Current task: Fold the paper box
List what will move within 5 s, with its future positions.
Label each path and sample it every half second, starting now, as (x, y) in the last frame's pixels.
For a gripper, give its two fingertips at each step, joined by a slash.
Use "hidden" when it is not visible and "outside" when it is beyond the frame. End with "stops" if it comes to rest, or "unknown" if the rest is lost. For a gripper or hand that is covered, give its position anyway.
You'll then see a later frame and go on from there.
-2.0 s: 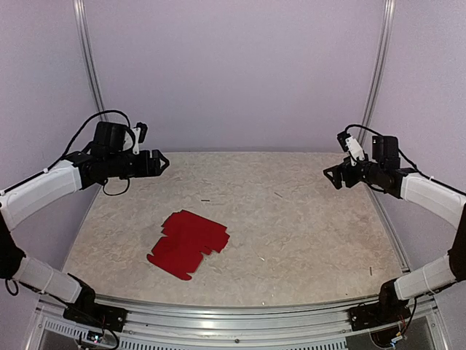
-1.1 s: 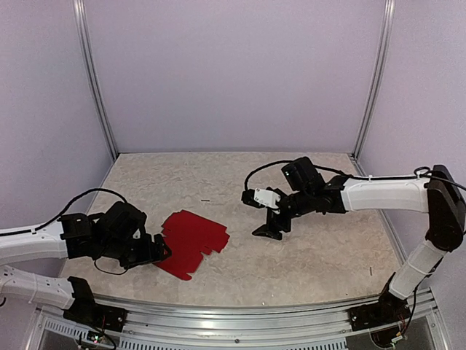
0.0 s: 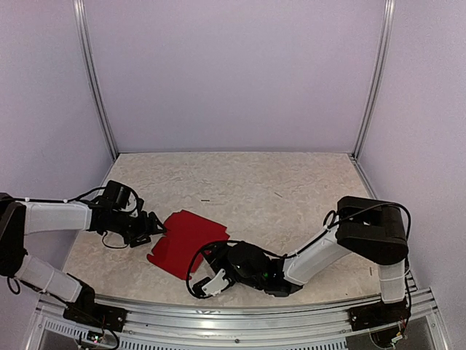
red paper box blank: (188, 243) (187, 241) (183, 226) (188, 150) (215, 193) (231, 242) (238, 257) (243, 265) (240, 251) (231, 225) (225, 205)
robot's left gripper: (150, 239)/(165, 229) (155, 240)/(169, 232) (149, 205)/(163, 196) (122, 170)/(140, 162) (150, 191)/(169, 192) (172, 222)/(191, 227) (188, 203)/(207, 211) (218, 239)/(225, 245) (207, 214)/(207, 214) (200, 218)/(201, 218) (192, 207)/(193, 207)
robot's right gripper: (211, 265)/(201, 250) (192, 261)/(184, 253) (183, 244)/(183, 244) (197, 162)/(197, 161) (233, 163)/(233, 163) (246, 215)/(246, 215) (246, 231)/(246, 230) (247, 243)/(247, 243) (261, 204)/(259, 202) (275, 190)/(277, 186) (271, 195)/(274, 194)

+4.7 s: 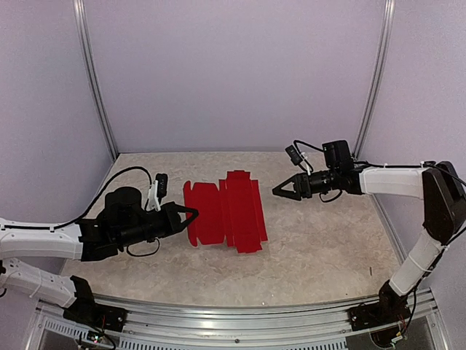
red paper box blank: (226, 212) (224, 198) (224, 197) (227, 202) (237, 232) (250, 253) (252, 267) (250, 269) (249, 272) (247, 269) (244, 260)
robot's left gripper: (196, 212)/(197, 212) (193, 204)/(193, 204) (194, 203)/(195, 203) (183, 214)/(197, 205) (157, 207)/(173, 201) (199, 228)/(215, 229) (222, 228)/(235, 230) (225, 231)/(235, 235) (233, 230)/(236, 232) (234, 226)/(236, 228) (230, 211)/(235, 215)
robot's right gripper: (273, 192)/(277, 190) (264, 203)/(266, 202) (261, 196)/(261, 195) (259, 192)/(260, 192) (261, 214)/(261, 214) (270, 231)/(270, 231) (271, 242)/(271, 242) (267, 245)/(268, 245) (266, 244)/(266, 244) (265, 241)/(265, 241) (263, 234)/(263, 233)

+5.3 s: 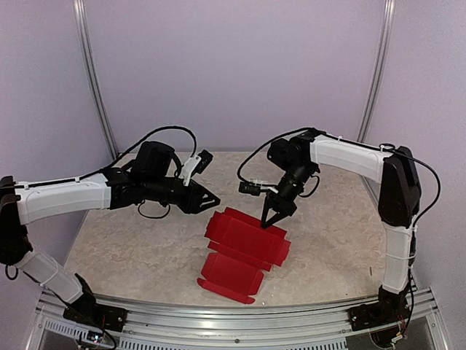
red paper box blank: (242, 254) (242, 258) (244, 259) (245, 262) (245, 263) (245, 264) (241, 262) (241, 258) (242, 252) stops
robot's left gripper: (213, 199)/(219, 203) (221, 210)/(226, 215) (229, 215)/(234, 220) (235, 218)/(238, 223) (240, 219)/(241, 224) (239, 224)/(240, 225) (230, 224)/(230, 225) (228, 221)/(229, 221) (228, 214)/(229, 215) (230, 215)/(230, 215) (231, 218)/(231, 219)
robot's right gripper: (263, 227)/(263, 227) (262, 230)/(262, 230) (262, 231)/(262, 230) (264, 233)/(264, 233) (265, 232)/(265, 232) (265, 231)/(264, 230) (287, 217)/(286, 212) (282, 218)/(282, 213) (280, 222)/(278, 217) (278, 216)/(276, 211) (278, 211)/(278, 206)

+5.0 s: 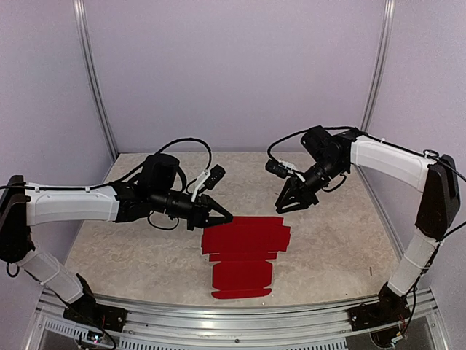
robot's left gripper: (231, 218)/(231, 218) (231, 217)/(231, 218) (231, 217)/(231, 218) (232, 219)/(232, 219) (234, 219)/(234, 220) (235, 218)/(236, 221) (215, 212)/(228, 223) (220, 233)/(222, 235) (227, 237)/(227, 238) (226, 236)/(226, 236) (203, 232)/(210, 241)
robot's right gripper: (278, 211)/(278, 206) (278, 218)/(277, 212) (278, 222)/(275, 216) (274, 223)/(271, 217) (271, 225)/(269, 221) (270, 224)/(270, 224) (270, 221)/(270, 220) (272, 222)/(271, 218) (262, 217)/(260, 208) (259, 223)/(258, 218) (260, 221)/(260, 220)

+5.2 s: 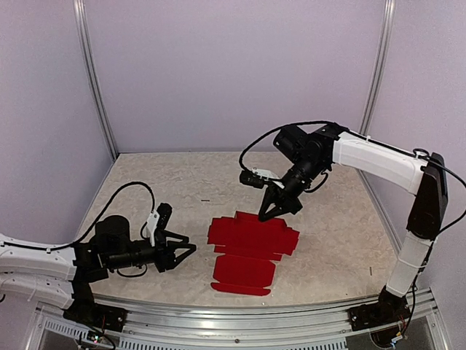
red paper box blank: (249, 251) (247, 250) (247, 249) (248, 248) (247, 247) stops
robot's left gripper: (188, 239)/(195, 247) (202, 241)/(208, 243) (218, 242)/(221, 246) (216, 244)/(217, 247) (219, 241)/(220, 244) (222, 242)/(223, 245) (200, 238)/(205, 241) (211, 238)/(215, 240) (214, 237)/(218, 240) (221, 240)/(223, 242) (217, 241)/(218, 244)
robot's right gripper: (260, 219)/(260, 219) (258, 215)/(258, 214) (259, 213)/(259, 213) stops

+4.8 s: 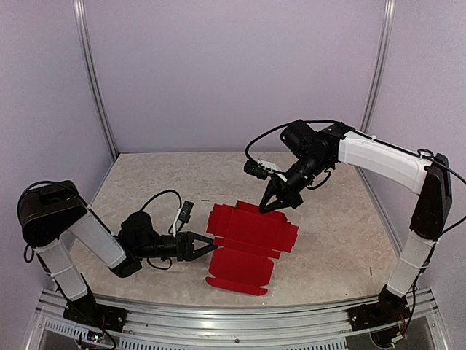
red paper box blank: (248, 246) (247, 242) (247, 242) (252, 265) stops
robot's left gripper: (216, 243)/(217, 244) (222, 240)/(223, 242) (216, 247)/(219, 249) (213, 239)/(221, 240) (224, 245)/(236, 245) (224, 251)/(237, 250) (228, 252)/(238, 251) (228, 256)/(236, 256) (231, 254)/(237, 254) (238, 253)/(244, 253) (240, 256)/(246, 256)
robot's right gripper: (261, 211)/(261, 210) (261, 211)/(261, 210) (261, 210)/(261, 209) (267, 224)/(269, 219) (274, 228)/(274, 227) (267, 246)/(267, 246) stops

